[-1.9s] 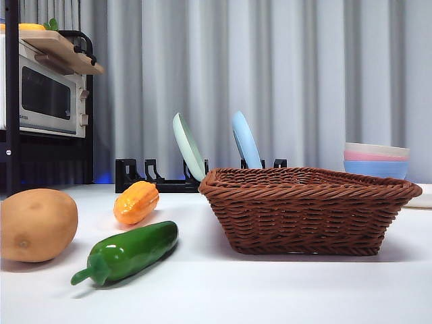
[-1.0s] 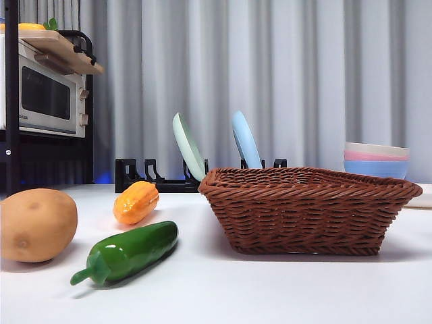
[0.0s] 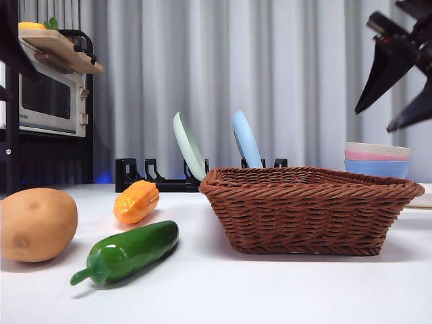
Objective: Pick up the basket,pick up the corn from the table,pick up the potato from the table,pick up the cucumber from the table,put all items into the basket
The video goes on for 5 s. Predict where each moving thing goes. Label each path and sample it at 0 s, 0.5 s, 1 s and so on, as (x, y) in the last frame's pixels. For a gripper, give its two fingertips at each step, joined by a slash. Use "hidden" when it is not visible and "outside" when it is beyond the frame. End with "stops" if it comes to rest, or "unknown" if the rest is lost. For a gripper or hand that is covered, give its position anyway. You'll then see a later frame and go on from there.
brown wicker basket: (310, 211) (310, 210) (325, 168) (344, 93) (354, 76) (334, 101) (314, 97) (314, 98) (314, 99) (315, 100) (316, 102)
orange toy corn: (136, 202) (136, 202) (136, 202) (136, 202) (131, 199) hidden (279, 28) (305, 72) (316, 92) hidden hidden
left gripper: (10, 100)/(41, 80) (7, 104)/(47, 77) (42, 111)/(84, 79) (99, 170)/(144, 153) (114, 198)/(152, 199) outside (260, 40)/(305, 30) outside outside (0, 142)/(82, 148) (2, 183)/(87, 190)
right gripper: (356, 113)/(387, 130) (334, 177)/(372, 190) (345, 152)/(361, 159) (370, 76)/(379, 82) (382, 56)/(392, 61) (357, 87)/(366, 93) (334, 80)/(343, 85) (336, 80)/(345, 85) (337, 80)/(346, 85) (339, 82)/(347, 87) (340, 83)/(348, 88)

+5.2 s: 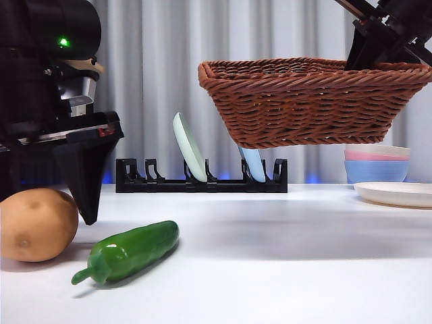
brown wicker basket: (316, 103) (317, 105) (315, 107) (315, 110) (315, 111) (324, 111) (354, 107) (374, 101) (366, 100) (339, 99) (324, 108)
orange toy corn: hidden hidden hidden hidden hidden hidden (377, 98) (398, 92) (391, 92) (363, 90) (343, 97)
tan potato: (36, 225) (79, 9) (231, 3) (252, 63) (253, 84) (261, 86) (290, 88) (309, 83) (302, 82) (279, 76) (262, 83)
green pepper-like cucumber: (128, 252) (128, 252) (128, 252) (128, 252) (128, 252) (128, 252) (128, 252) (131, 251) hidden hidden (319, 93)
left gripper: (3, 217)/(90, 225) (41, 14)/(101, 14) outside (233, 62)/(285, 45) outside (109, 111)/(181, 78) (132, 243)/(195, 259) (153, 242)/(174, 253) outside outside (280, 11)/(324, 0)
right gripper: (340, 84)/(348, 88) (341, 86)/(350, 90) (338, 85)/(347, 90) (341, 88)/(350, 93) (341, 88)/(350, 93) (348, 89)/(357, 93) (376, 88)/(385, 93) (395, 84)/(404, 88) (388, 83)/(397, 87) (364, 79)/(373, 83) (348, 86)/(357, 91)

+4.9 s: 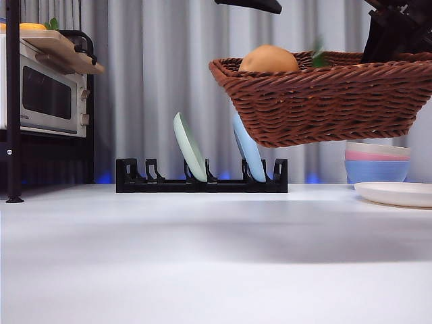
brown wicker basket: (329, 99) (302, 141) (280, 193) (271, 213) stops
orange toy corn: (351, 88) (313, 129) (301, 183) (296, 204) stops
tan potato: (269, 74) (237, 118) (222, 169) (215, 189) stops
green pepper-like cucumber: (323, 84) (307, 128) hidden hidden hidden hidden hidden hidden hidden hidden hidden
left gripper: (280, 11)/(324, 0) outside outside outside outside (26, 34)/(32, 30) (26, 36)/(32, 32) outside outside outside outside
right gripper: (355, 78)/(364, 82) (319, 119)/(329, 124) (293, 159)/(328, 171) (322, 101)/(356, 112) (363, 24)/(373, 29) (386, 29)/(391, 34) (389, 31)/(394, 36) stops

